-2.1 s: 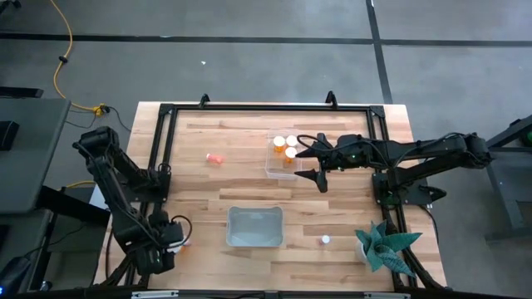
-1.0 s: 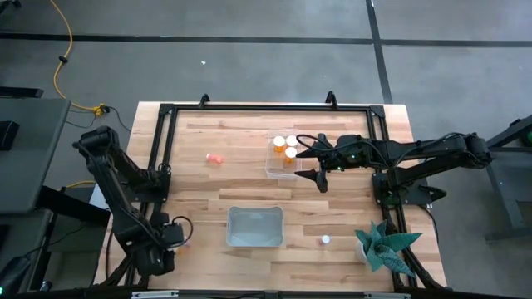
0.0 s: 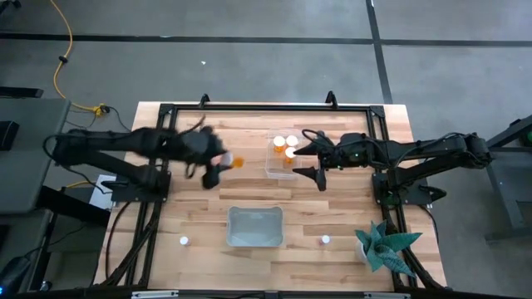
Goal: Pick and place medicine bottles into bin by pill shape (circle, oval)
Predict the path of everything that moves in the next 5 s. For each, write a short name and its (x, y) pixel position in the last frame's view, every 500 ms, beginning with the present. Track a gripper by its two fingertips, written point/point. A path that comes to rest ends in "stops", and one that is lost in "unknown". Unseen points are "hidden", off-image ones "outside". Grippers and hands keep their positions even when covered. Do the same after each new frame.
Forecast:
orange pill bottle: (233, 160) (259, 154) (276, 156) stops
robot's left gripper: (231, 154)/(233, 165) (268, 148)/(268, 159) (275, 153)/(275, 163) (275, 150)/(274, 161) (274, 139)/(275, 155) (259, 126)/(259, 143) (227, 134)/(225, 152) stops
robot's right gripper: (292, 169)/(293, 154) (290, 160)/(291, 145) (290, 158)/(292, 143) (290, 158)/(292, 143) (290, 158)/(292, 143) (290, 156)/(292, 140) (290, 155)/(292, 140) (324, 143)/(338, 137) (324, 155)/(338, 154) (325, 157)/(334, 156) (328, 156)/(332, 156)

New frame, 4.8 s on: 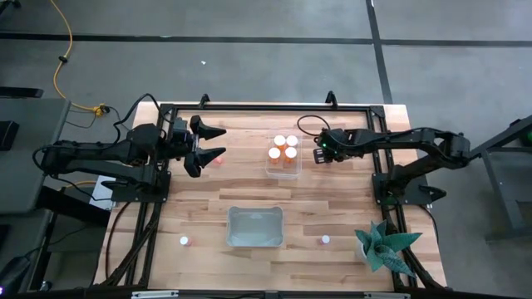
small pink bottle: hidden hidden (288, 189) hidden hidden hidden hidden hidden (273, 218) stops
robot's left gripper: (226, 131)/(226, 148) (226, 131)/(226, 147) (226, 131)/(226, 147) (226, 130)/(226, 146) (225, 128)/(227, 146) (225, 128)/(227, 146) (227, 132)/(227, 149) (227, 133)/(228, 150) (228, 137)/(229, 154) (210, 203)/(205, 222) (189, 230)/(184, 249)
robot's right gripper: (327, 157)/(333, 156) (317, 151)/(321, 149) (284, 191)/(285, 186) (272, 221)/(270, 215) (272, 219)/(272, 214) (273, 224)/(272, 213) (289, 205)/(289, 192) (299, 181)/(302, 170) (299, 181)/(300, 167) (299, 172)/(302, 159) (299, 166)/(303, 153)

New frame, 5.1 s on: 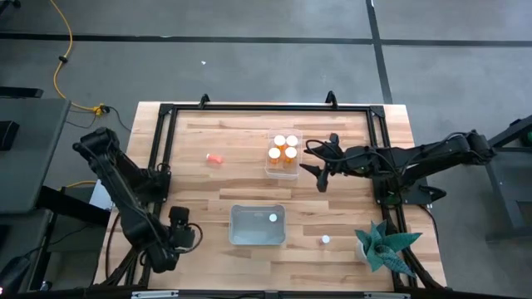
robot's left gripper: (189, 230)/(184, 250) (188, 233)/(185, 251) (186, 234)/(183, 246) (186, 234)/(184, 246) (186, 236)/(185, 245) (183, 239)/(182, 246) (216, 206)/(214, 214) (254, 215)/(250, 220) (261, 218)/(256, 223) (263, 216)/(256, 225) (258, 193)/(253, 206)

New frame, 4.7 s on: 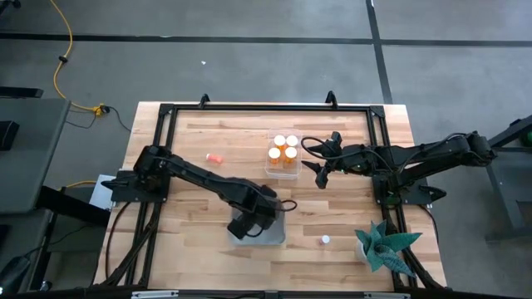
robot's left gripper: (261, 211)/(253, 222) (260, 172)/(258, 185) (226, 155)/(225, 165) (221, 154)/(220, 165) stops
robot's right gripper: (301, 161)/(306, 149) (301, 161)/(305, 150) (297, 164)/(300, 152) (298, 185)/(301, 173) (325, 242)/(323, 227) (325, 246)/(325, 233) (326, 244)/(327, 231) (326, 245)/(326, 232) (325, 247)/(326, 234) (323, 244)/(324, 238) (312, 230)/(312, 223)

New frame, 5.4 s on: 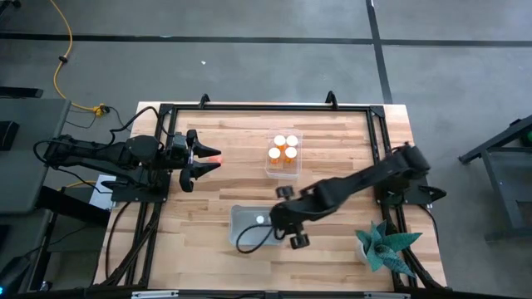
robot's left gripper: (221, 153)/(221, 164) (221, 153)/(221, 164) (221, 153)/(221, 164) (221, 153)/(221, 164) (221, 152)/(221, 163) (215, 148)/(218, 158) (214, 150)/(213, 164) (211, 152)/(207, 164) stops
robot's right gripper: (281, 226)/(279, 219) (279, 229)/(278, 223) (279, 230)/(277, 221) (279, 232)/(276, 221) (295, 202)/(298, 192) (291, 183)/(295, 174) (291, 183)/(295, 174) (291, 178)/(296, 169) stops

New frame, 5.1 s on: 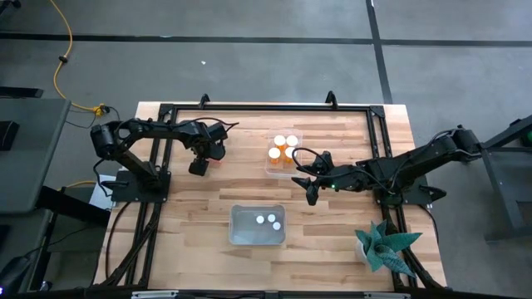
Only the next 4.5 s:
small pink bottle: (214, 159) (214, 159) (215, 158) (223, 155) (244, 159) (252, 182) stops
robot's left gripper: (209, 153)/(206, 163) (212, 154)/(209, 164) (212, 157)/(210, 163) (221, 150)/(220, 156) (246, 162)/(244, 169) (252, 178)/(250, 185) (255, 176)/(253, 183) stops
robot's right gripper: (291, 178)/(296, 169) (291, 178)/(296, 169) (291, 178)/(296, 169) (290, 176)/(294, 167) (272, 179)/(276, 169) (258, 186)/(262, 172) (258, 187)/(262, 174) stops

